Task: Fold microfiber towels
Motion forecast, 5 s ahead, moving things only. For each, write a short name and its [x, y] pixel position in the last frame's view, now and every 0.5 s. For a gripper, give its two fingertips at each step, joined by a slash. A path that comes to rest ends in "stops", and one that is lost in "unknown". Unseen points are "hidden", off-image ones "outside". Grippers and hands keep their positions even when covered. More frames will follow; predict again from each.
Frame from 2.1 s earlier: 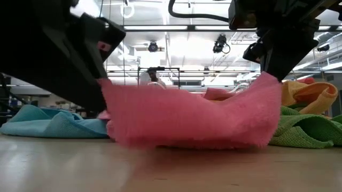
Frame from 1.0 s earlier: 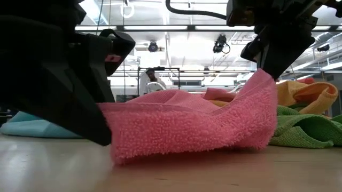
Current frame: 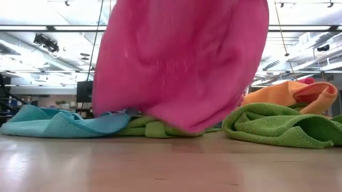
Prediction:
pink microfiber towel: [181, 45] [164, 17] [148, 23] [230, 57] [266, 58] [190, 46] [178, 36] [183, 23] [161, 12] [165, 6] [167, 4]

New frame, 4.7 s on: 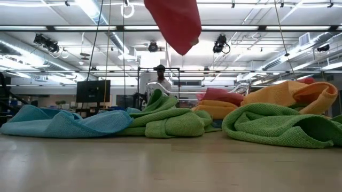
pink microfiber towel: [174, 5] [163, 3] [182, 11] [191, 17] [201, 24] [209, 29] [212, 29] [216, 29] [220, 29] [225, 30] [231, 31]
robot's left gripper: outside outside outside outside outside [139, 6]/[144, 9] [136, 17]/[144, 22] [131, 11]/[136, 17] [144, 15]/[156, 18] [152, 9]/[162, 4] outside

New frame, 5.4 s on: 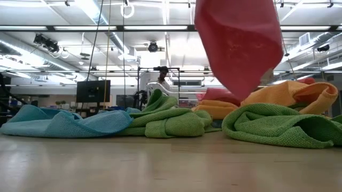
pink microfiber towel: [238, 29] [228, 29] [205, 32] [162, 39] [168, 14] [130, 72] [114, 92] [106, 96] [98, 100] [96, 110] [96, 115]
robot's left gripper: outside outside outside outside outside outside outside outside [27, 24]/[26, 24] [33, 53]/[32, 54] [34, 61]/[32, 62]
robot's right gripper: outside outside outside outside outside outside [192, 4]/[192, 4] [183, 40]/[183, 40] [168, 50]/[168, 50] [163, 72]/[163, 71] [161, 72]/[160, 72]

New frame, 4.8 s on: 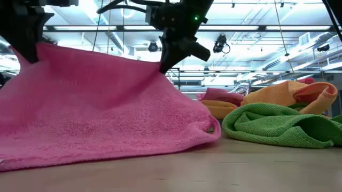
pink microfiber towel: [96, 114] [96, 118] [96, 121] [96, 122] [97, 116] [97, 109] [97, 110] [97, 111] stops
robot's left gripper: [35, 60]/[32, 62] [37, 65]/[36, 65] [37, 65]/[36, 65] [38, 65]/[37, 65] [37, 53]/[36, 53] [23, 52]/[22, 52] [14, 51]/[11, 51] [14, 52]/[11, 52] [18, 40]/[15, 39] outside outside
robot's right gripper: [162, 72]/[161, 71] [162, 74]/[162, 74] [165, 79]/[164, 79] [171, 92]/[171, 92] [171, 69]/[171, 69] [177, 54]/[177, 54] [176, 47]/[176, 47] [177, 52]/[177, 51] [189, 62]/[188, 62] [181, 63]/[181, 63] [189, 62]/[188, 62]

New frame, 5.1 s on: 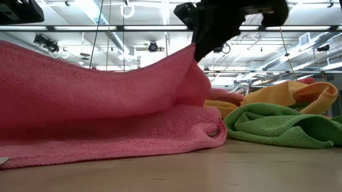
pink microfiber towel: [97, 113] [98, 115] [99, 118] [104, 121] [106, 121] [107, 123] [109, 125] [112, 128] [116, 131] stops
robot's left gripper: outside outside outside outside outside outside outside [10, 109]/[4, 110] [15, 112]/[2, 117] [19, 96]/[8, 87] [22, 109]/[15, 88]
robot's right gripper: [192, 61]/[191, 61] [194, 62]/[193, 62] [194, 61]/[194, 61] [194, 60]/[193, 60] [191, 58]/[190, 58] [192, 59]/[191, 59] [253, 64]/[235, 68] [183, 66]/[174, 69] [185, 77]/[176, 79] stops

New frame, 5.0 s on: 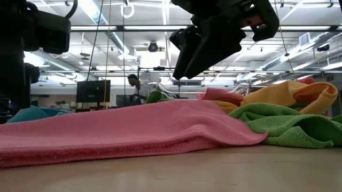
pink microfiber towel: [118, 133] [116, 134] [114, 135] [93, 129] [75, 127] [66, 126] [59, 126] stops
robot's left gripper: [22, 109]/[15, 88] outside outside outside outside outside outside outside outside outside outside
robot's right gripper: [187, 76]/[176, 77] [189, 73]/[177, 75] [189, 73]/[177, 75] [172, 55]/[160, 57] [152, 32]/[141, 38] [131, 89]/[125, 90] [137, 137]/[132, 132] [134, 93]/[129, 93] [112, 76]/[108, 78] [124, 98]/[122, 98] [135, 113]/[131, 112]

